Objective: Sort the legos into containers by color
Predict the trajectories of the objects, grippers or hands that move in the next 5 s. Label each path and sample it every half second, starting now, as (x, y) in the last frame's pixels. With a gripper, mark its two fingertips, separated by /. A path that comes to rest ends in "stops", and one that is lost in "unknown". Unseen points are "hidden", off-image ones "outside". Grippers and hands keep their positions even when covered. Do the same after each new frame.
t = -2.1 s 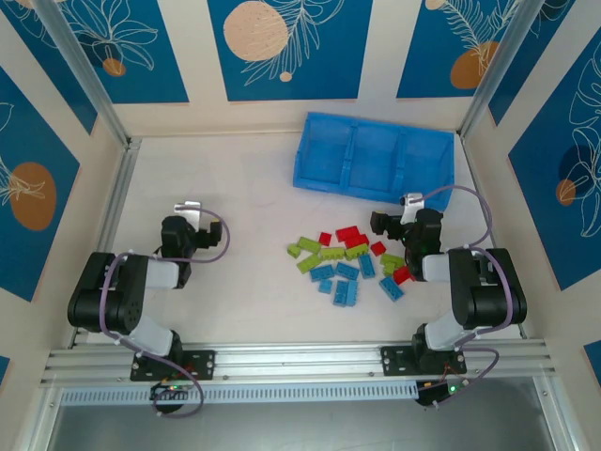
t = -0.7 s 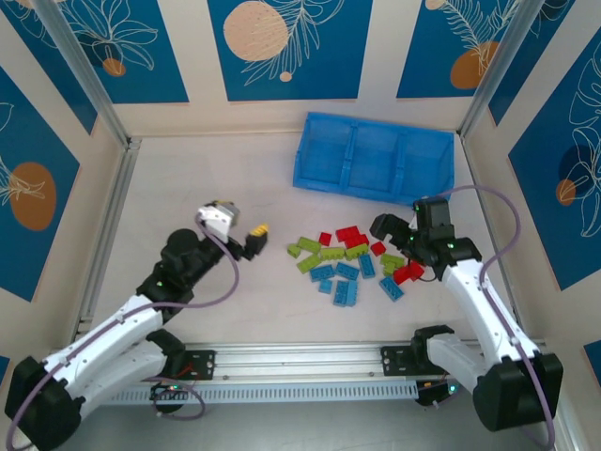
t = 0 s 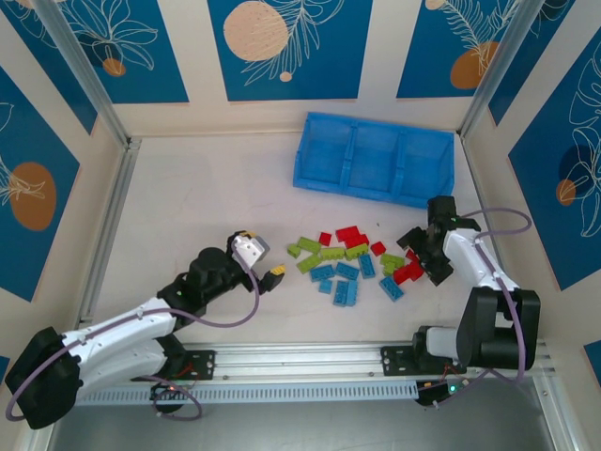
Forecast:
small red brick: (415, 271) (414, 272) hidden hidden (423, 170) hidden hidden (409, 166) stops
robot's right gripper: (407, 249)/(430, 275) (409, 262)/(422, 278) (416, 250)/(423, 260) (434, 161)/(442, 169) (422, 153)/(437, 166) (369, 200)/(389, 208) (360, 255)/(381, 257) (354, 255)/(373, 258) (356, 268)/(374, 271) (362, 269)/(371, 270) (368, 182)/(377, 184)

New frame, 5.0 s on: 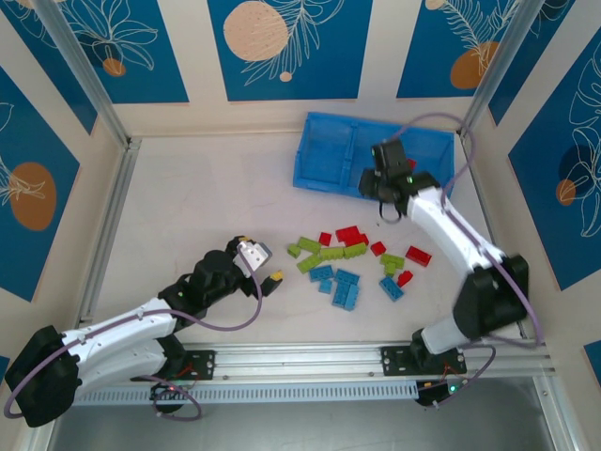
small green brick: (294, 250) (294, 250) hidden hidden hidden hidden hidden hidden hidden (333, 174) (333, 174)
robot's left gripper: (255, 244)/(279, 271) (251, 243)/(276, 268) (246, 235)/(275, 255) (279, 230)/(306, 242) (286, 247)/(302, 257) (290, 245)/(298, 249) (310, 151)/(319, 153) (313, 152)/(325, 156) (280, 205)/(293, 212) (244, 250)/(271, 272) (237, 243)/(267, 263)
robot's right gripper: (368, 184)/(377, 186) (364, 152)/(378, 156) (337, 199)/(356, 200) (333, 248)/(361, 247) (337, 247)/(365, 247) (339, 242)/(366, 243) (348, 226)/(375, 231) (361, 222)/(388, 229) (415, 232)/(435, 259) (405, 236)/(428, 260) (402, 243)/(423, 257)

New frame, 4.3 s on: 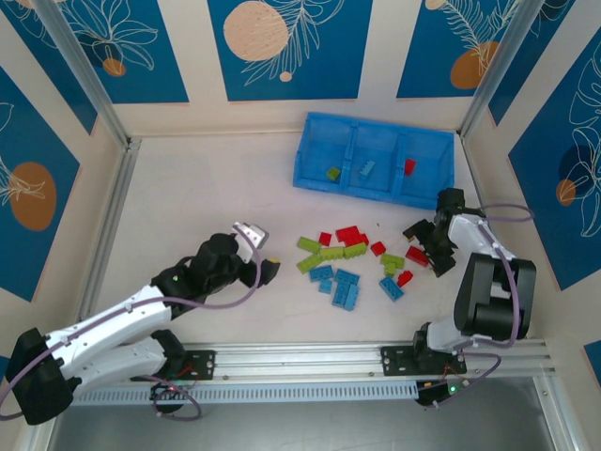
long red brick: (418, 256) (414, 252) (410, 248) (413, 222) (419, 181) (430, 169) stops
long blue brick: (392, 288) (392, 288) (392, 288) (392, 288) (392, 288) (392, 288) (392, 288) (387, 290) (381, 296) (379, 297) hidden
robot's left gripper: (253, 242)/(276, 259) (241, 244)/(269, 265) (234, 243)/(264, 262) (231, 242)/(262, 261) (227, 242)/(259, 260) stops
robot's right gripper: (411, 242)/(432, 267) (401, 239)/(424, 257) (402, 243)/(419, 253) (412, 200)/(428, 213) (419, 152)/(438, 168) (396, 190)/(422, 207) (377, 276)/(407, 292) (368, 271)/(399, 283) (365, 290)/(391, 300) (376, 293)/(384, 296) (379, 200)/(385, 203)

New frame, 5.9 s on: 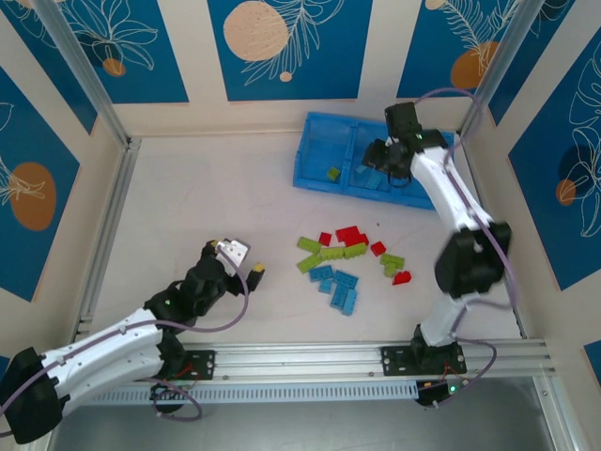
small green brick: (333, 174) (333, 174) (333, 174) (333, 174) (333, 174) (332, 169) (330, 164) stops
long green brick: (332, 253) (332, 253) (332, 253) (334, 250) (337, 232) (327, 207) (317, 183) (313, 173) stops
robot's left gripper: (227, 245)/(258, 264) (293, 236)/(316, 253) (321, 247)/(333, 260) (326, 253)/(332, 261) (331, 238)/(334, 243) (321, 151)/(326, 154) (317, 162)/(326, 166) (282, 215)/(297, 228) (247, 250)/(274, 275) (243, 243)/(272, 267) (242, 243)/(271, 267)
robot's right gripper: (369, 161)/(385, 167) (354, 235)/(376, 238) (388, 242)/(409, 253) (386, 243)/(407, 254) (386, 242)/(407, 254) (380, 243)/(399, 255) (376, 249)/(394, 260) (344, 276)/(366, 282) (347, 300)/(361, 303) (361, 292)/(365, 294) (391, 187)/(395, 189)

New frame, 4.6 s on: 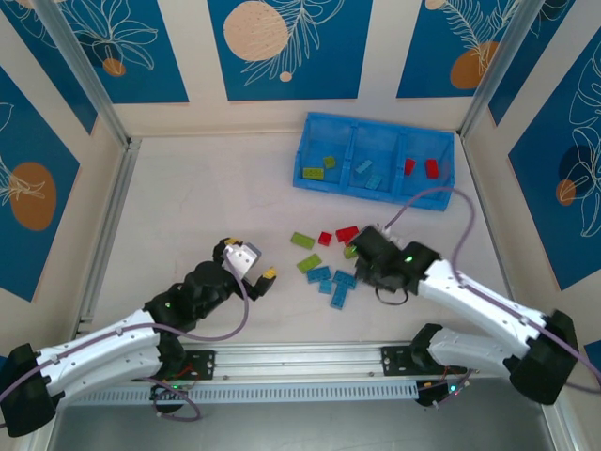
sloped red brick: hidden hidden (402, 278) (402, 278) (402, 278) (402, 280) (407, 257) (415, 216) (422, 176) (423, 167) (422, 166)
robot's left gripper: (243, 244)/(271, 267) (243, 244)/(271, 267) (244, 246)/(272, 270) (242, 244)/(270, 267) (243, 245)/(271, 269) (243, 245)/(271, 269) (243, 245)/(271, 269) (243, 245)/(271, 269) (243, 245)/(271, 269) (243, 245)/(272, 267) (286, 257)/(309, 265)
robot's right gripper: (365, 271)/(370, 273) (381, 168)/(386, 170) (367, 139)/(381, 145) (368, 189)/(388, 197) (400, 261)/(418, 283) (399, 269)/(407, 282) (403, 279)/(408, 289) (418, 217)/(422, 223) (420, 162)/(428, 167) (418, 164)/(432, 174) (358, 230)/(377, 236)

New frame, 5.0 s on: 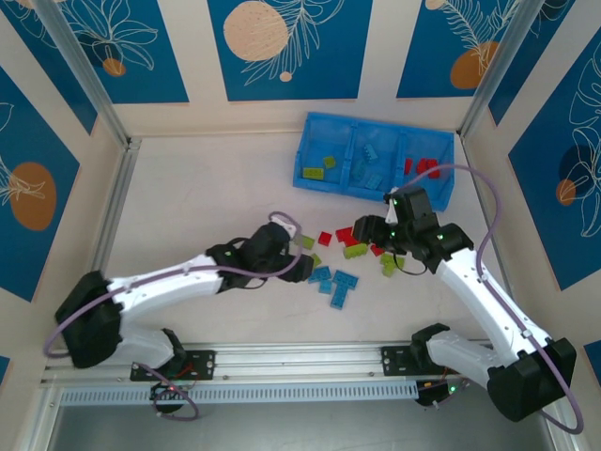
long blue brick: (374, 181) (374, 181) (374, 181) (374, 181) (374, 181) hidden hidden hidden hidden (362, 185) (362, 185)
long blue brick: (318, 274) (318, 274) (318, 274) (318, 274) hidden hidden hidden hidden hidden (378, 180) (378, 180)
robot's left gripper: (285, 257)/(308, 264) (298, 278)/(325, 275) (300, 277)/(330, 268) (307, 276)/(325, 271) (312, 238)/(332, 235) (360, 158)/(379, 164) (360, 149)/(384, 165) (318, 177)/(345, 202) (271, 256)/(290, 288) (267, 264)/(284, 298) (265, 263)/(283, 296)
robot's right gripper: (357, 230)/(376, 235) (364, 231)/(383, 238) (365, 230)/(385, 237) (367, 230)/(386, 237) (372, 228)/(390, 236) (387, 230)/(405, 239) (387, 232)/(406, 242) (370, 238)/(391, 247) (351, 249)/(373, 263) (351, 246)/(358, 252) (354, 258)/(366, 268)

